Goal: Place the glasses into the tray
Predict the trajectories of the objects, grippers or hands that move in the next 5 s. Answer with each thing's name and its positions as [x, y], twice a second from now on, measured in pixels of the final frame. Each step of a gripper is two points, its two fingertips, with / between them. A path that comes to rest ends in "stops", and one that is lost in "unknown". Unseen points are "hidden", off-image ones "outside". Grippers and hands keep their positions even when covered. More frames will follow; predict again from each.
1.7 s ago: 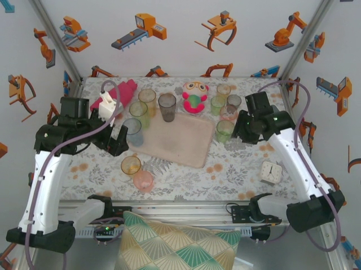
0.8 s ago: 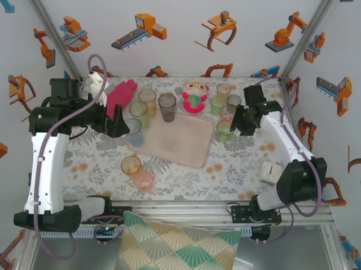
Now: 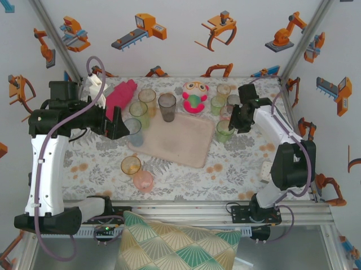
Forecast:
short green glass: [225, 131] [225, 131] [224, 131] [224, 131] [225, 129] [210, 126] [190, 122] [173, 120] [162, 120] [160, 122] [161, 123]
robot's left gripper: [113, 114]/[129, 122] [112, 114]/[129, 122] [111, 114]/[128, 121] [111, 114]/[128, 121] [112, 114]/[128, 121] [111, 114]/[128, 121] [111, 112]/[128, 119] [113, 110]/[130, 118] [116, 105]/[132, 113] [115, 101]/[132, 109] [116, 101]/[132, 109]
robot's right gripper: [233, 122]/[241, 124] [233, 122]/[239, 124] [234, 123]/[237, 124] [236, 123]/[236, 123] [237, 122]/[237, 122] [231, 120]/[231, 120] [205, 110]/[205, 110] [180, 110]/[180, 110] [170, 110]/[170, 110] [168, 110]/[168, 110] [169, 113]/[170, 113]

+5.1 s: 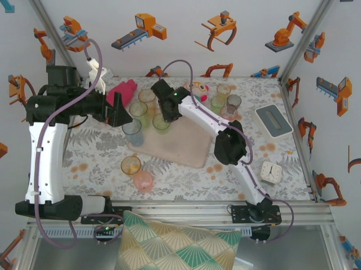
robot's left gripper: [116, 101]/[132, 109] [116, 101]/[132, 109] [116, 101]/[132, 109] [116, 101]/[132, 109] [116, 101]/[132, 109] [116, 101]/[132, 109] [116, 101]/[132, 109] [115, 101]/[131, 109] [113, 101]/[130, 108] [119, 106]/[134, 117] [124, 117]/[138, 130]
robot's right gripper: [169, 113]/[170, 113] [168, 113]/[169, 113] [169, 115]/[170, 115] [167, 115]/[172, 114] [165, 115]/[170, 114] [165, 114]/[170, 114] [166, 114]/[172, 113] [165, 109]/[172, 108] [167, 104]/[175, 103] [188, 103]/[197, 102] [229, 115]/[239, 118]

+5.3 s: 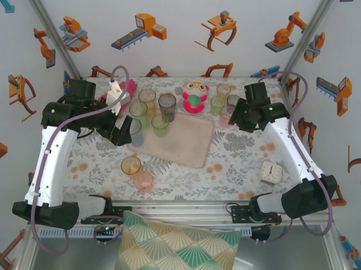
clear pink glass: [228, 116] [228, 116] [228, 116] [228, 116] [228, 116] [228, 116] [228, 116] [227, 117] [227, 117] [228, 116] [213, 116]
robot's left gripper: [120, 119]/[135, 132] [119, 119]/[135, 132] [120, 118]/[135, 131] [120, 118]/[136, 131] [123, 119]/[137, 130] [126, 120]/[140, 131] [126, 120]/[140, 131] [126, 120]/[140, 131] [126, 120]/[139, 131] [125, 119]/[139, 130] [119, 115]/[135, 124]
robot's right gripper: [235, 115]/[244, 120] [239, 116]/[249, 120] [236, 110]/[245, 114] [235, 107]/[243, 110] [235, 109]/[242, 112] [235, 111]/[241, 113] [237, 111]/[240, 112] [238, 110]/[240, 110] [238, 110]/[239, 110] [240, 109]/[241, 109] [224, 108]/[225, 108]

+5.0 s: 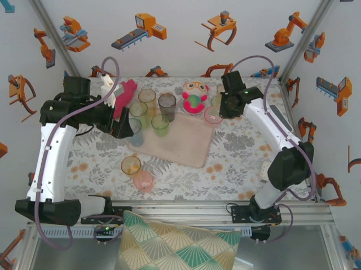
clear pink glass: [213, 116] [182, 127] [159, 136] [155, 138] [153, 140] [153, 141] stops
robot's left gripper: [119, 115]/[135, 124] [116, 112]/[132, 119] [112, 110]/[130, 117] stops
robot's right gripper: [225, 108]/[226, 108] [191, 116]/[191, 116] [167, 126]/[168, 126] [162, 127]/[163, 127] [160, 129]/[161, 129] [161, 129]/[162, 129] [161, 131]/[162, 130] [159, 131]/[163, 130] [157, 131]/[164, 130] stops

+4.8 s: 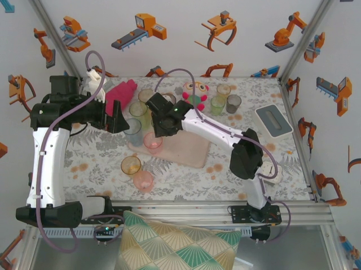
salmon pink glass: [143, 181] [143, 181] [143, 181] [143, 181] [143, 181] [143, 181] [145, 180] [145, 179] [145, 179] [148, 176] [159, 168]
robot's left gripper: [112, 110]/[129, 116] [108, 109]/[126, 114] [102, 110]/[120, 112] stops
robot's right gripper: [157, 127]/[165, 126] [159, 141]/[167, 139] [151, 165]/[159, 163] [148, 164]/[156, 163] [148, 169]/[156, 168] [148, 167]/[155, 166] [149, 166]/[154, 165] [150, 167]/[155, 166] [151, 165]/[152, 165] [154, 165]/[155, 165] [164, 158]/[165, 158]

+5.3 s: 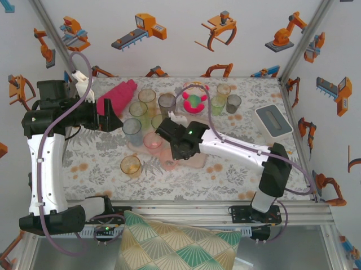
salmon pink glass: [170, 159] [183, 146] [179, 147] [174, 148] [172, 149] [172, 149] [172, 149] [172, 149] [172, 149] hidden hidden
robot's left gripper: [103, 110]/[121, 113] [103, 110]/[121, 113] [103, 110]/[121, 113] [103, 109]/[121, 113] [103, 109]/[121, 113] [108, 111]/[124, 115] [109, 111]/[124, 116] [107, 110]/[123, 115] [94, 110]/[114, 114] stops
robot's right gripper: [178, 147]/[178, 147] [191, 136]/[192, 135] [187, 138]/[187, 138] [182, 138]/[183, 138] [180, 139]/[181, 139] [179, 138]/[181, 138] [176, 139]/[183, 138] [174, 133]/[183, 132] [146, 141]/[155, 139] [137, 154]/[146, 151] [135, 155]/[143, 153]

